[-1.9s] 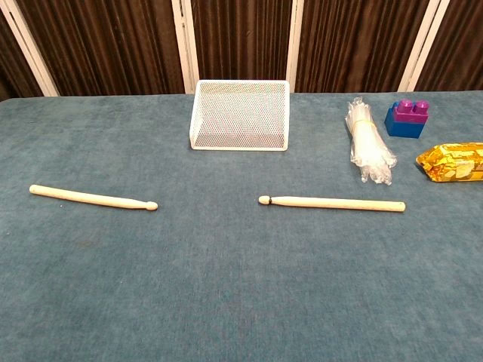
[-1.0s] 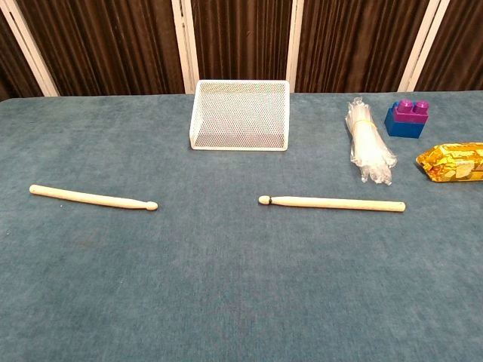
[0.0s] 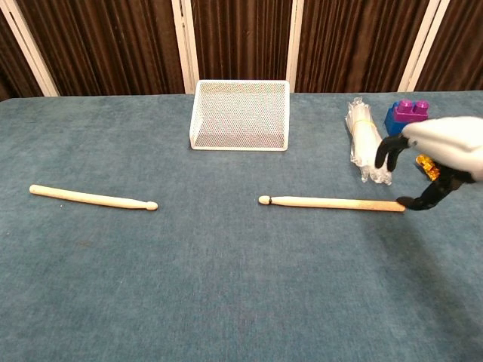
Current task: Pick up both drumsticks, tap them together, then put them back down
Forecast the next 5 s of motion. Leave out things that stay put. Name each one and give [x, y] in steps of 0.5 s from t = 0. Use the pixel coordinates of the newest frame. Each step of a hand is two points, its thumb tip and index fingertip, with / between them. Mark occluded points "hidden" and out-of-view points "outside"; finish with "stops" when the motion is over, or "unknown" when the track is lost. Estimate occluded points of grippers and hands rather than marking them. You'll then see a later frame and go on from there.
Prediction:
wooden drumstick with black band: [332, 203] [332, 203] [332, 204] [332, 207] [332, 209] [334, 207] [328, 207] [318, 202] [348, 113] [364, 65] hidden
right robot hand: [398, 200]/[391, 170] [379, 209]/[380, 187] [365, 216]/[372, 199] [358, 219]/[367, 203] [355, 216]/[366, 204] [355, 215]/[367, 205] [348, 216]/[360, 207] [340, 213]/[353, 204] [376, 133]/[388, 123] [395, 90]/[407, 80] outside

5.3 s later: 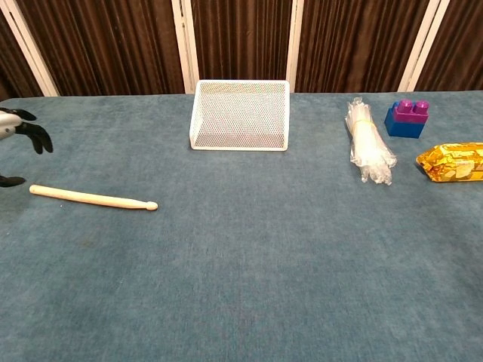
plain wooden drumstick: [94, 198] [94, 198] [93, 199] [90, 201] [89, 201] [88, 202] [88, 203] [86, 197] [85, 162] [85, 121] [116, 98]
wooden drumstick with black band: hidden hidden hidden hidden hidden hidden hidden hidden hidden [368, 4] [321, 2]
left robot hand: [23, 180]/[40, 152] [51, 201]/[65, 177] [42, 209]/[54, 188] [49, 211]/[54, 192] [55, 211]/[55, 196] [60, 211]/[57, 198] [61, 211]/[57, 198] [59, 205]/[54, 191] [57, 175]/[52, 161] [56, 141]/[50, 127] [91, 132]/[84, 118]
right robot hand: outside outside outside outside outside outside outside outside outside [395, 23]/[408, 14] [348, 20]/[361, 11]

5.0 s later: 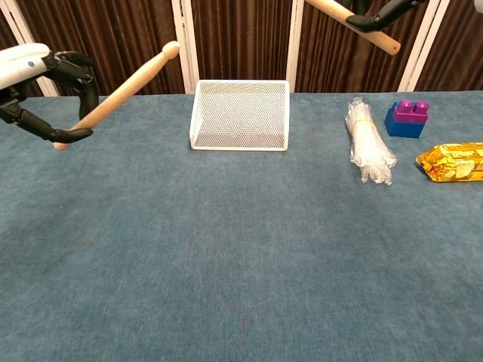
plain wooden drumstick: [116, 98] [172, 77] [199, 48] [230, 43] [246, 29] [261, 31] [265, 29] [249, 41] [197, 92] [123, 155] [99, 188]
wooden drumstick with black band: [321, 2] [322, 8] [323, 10] [324, 9] [326, 1] [323, 1] [325, 1] [338, 3] [362, 25] [373, 82] [369, 136]
left robot hand: [91, 132]/[84, 118] [142, 116]/[134, 103] [172, 90]/[159, 76] [202, 84]/[187, 71] [223, 69]/[207, 58] [238, 71]/[220, 60] [242, 67]/[224, 57] [222, 79]/[206, 68] [163, 123]/[153, 111] [94, 171]/[87, 158] [72, 198]/[66, 185]
right robot hand: [348, 20]/[361, 11] [350, 23]/[363, 14] [353, 25]/[366, 17] [352, 24]/[366, 15] [352, 15]/[366, 7] [349, 14]/[363, 5] [349, 13]/[365, 5] [364, 17]/[378, 9] [393, 39]/[404, 30] [403, 92]/[412, 81] [395, 142]/[403, 129]

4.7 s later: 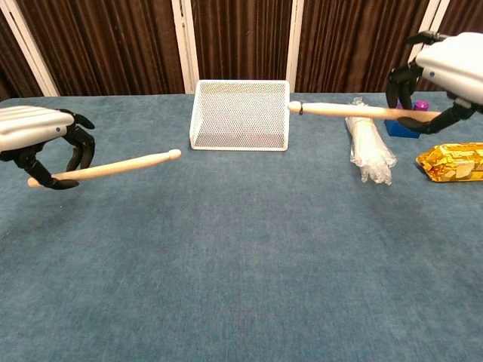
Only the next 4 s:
plain wooden drumstick: [105, 170] [96, 194] [90, 195] [93, 198] stops
wooden drumstick with black band: [371, 112] [368, 148] [365, 174] [365, 188] [369, 194] stops
left robot hand: [77, 183]/[70, 170] [69, 203]/[63, 190] [63, 202]/[58, 189] [66, 206]/[64, 193] [63, 205]/[70, 191] [52, 192]/[79, 166] [26, 165]/[70, 118] [0, 152]/[54, 92] outside
right robot hand: [399, 120]/[407, 107] [393, 154]/[400, 142] [386, 179]/[393, 167] [386, 193]/[394, 181] [390, 199]/[399, 189] [396, 200]/[404, 189] [405, 198]/[408, 185] [416, 194]/[407, 165] outside

